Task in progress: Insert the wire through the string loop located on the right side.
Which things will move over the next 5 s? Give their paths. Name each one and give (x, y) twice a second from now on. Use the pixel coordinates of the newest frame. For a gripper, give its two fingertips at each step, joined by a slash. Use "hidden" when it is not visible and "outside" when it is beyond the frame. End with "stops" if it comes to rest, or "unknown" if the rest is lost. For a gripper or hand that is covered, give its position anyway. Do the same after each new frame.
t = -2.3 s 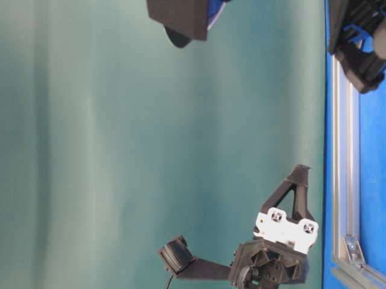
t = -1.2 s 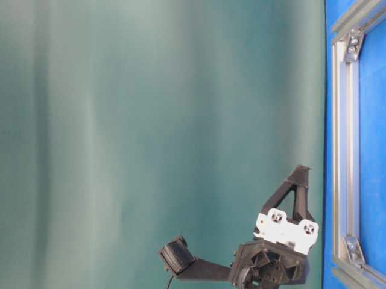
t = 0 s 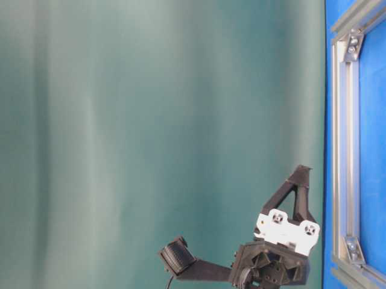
left gripper: (303, 166)/(306, 167) (303, 166)/(306, 167) (303, 166)/(306, 167) (303, 166)/(306, 167) (303, 166)/(306, 167) (303, 166)/(306, 167) (305, 168)/(309, 169) (340, 167)/(344, 169) (368, 146)/(374, 148) (357, 73)/(362, 75) (352, 4)/(357, 6)

